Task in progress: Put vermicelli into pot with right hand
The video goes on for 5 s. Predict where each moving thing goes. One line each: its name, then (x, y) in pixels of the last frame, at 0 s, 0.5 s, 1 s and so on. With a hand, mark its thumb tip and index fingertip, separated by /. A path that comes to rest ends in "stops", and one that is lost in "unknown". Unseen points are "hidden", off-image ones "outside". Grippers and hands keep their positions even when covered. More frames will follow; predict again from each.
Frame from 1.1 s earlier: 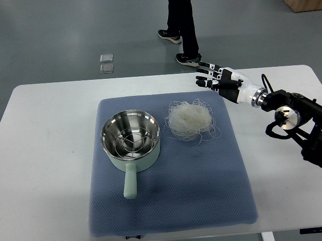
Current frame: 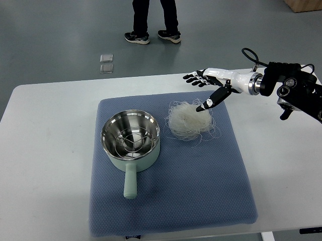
white vermicelli bundle: (190, 121) (190, 121) (190, 121) (190, 122) (186, 117) (174, 102) (162, 87) (147, 88) (129, 114) (127, 133) (127, 133)
black and white robot hand: (197, 109)/(186, 81) (196, 117)/(185, 89) (195, 125)/(184, 97) (191, 128)/(180, 104) (184, 120)/(174, 98) (172, 97)/(164, 76) (161, 75)/(154, 54) (146, 72)/(138, 51) (128, 98)/(112, 78) (133, 109)/(107, 73) (154, 91)/(142, 56)

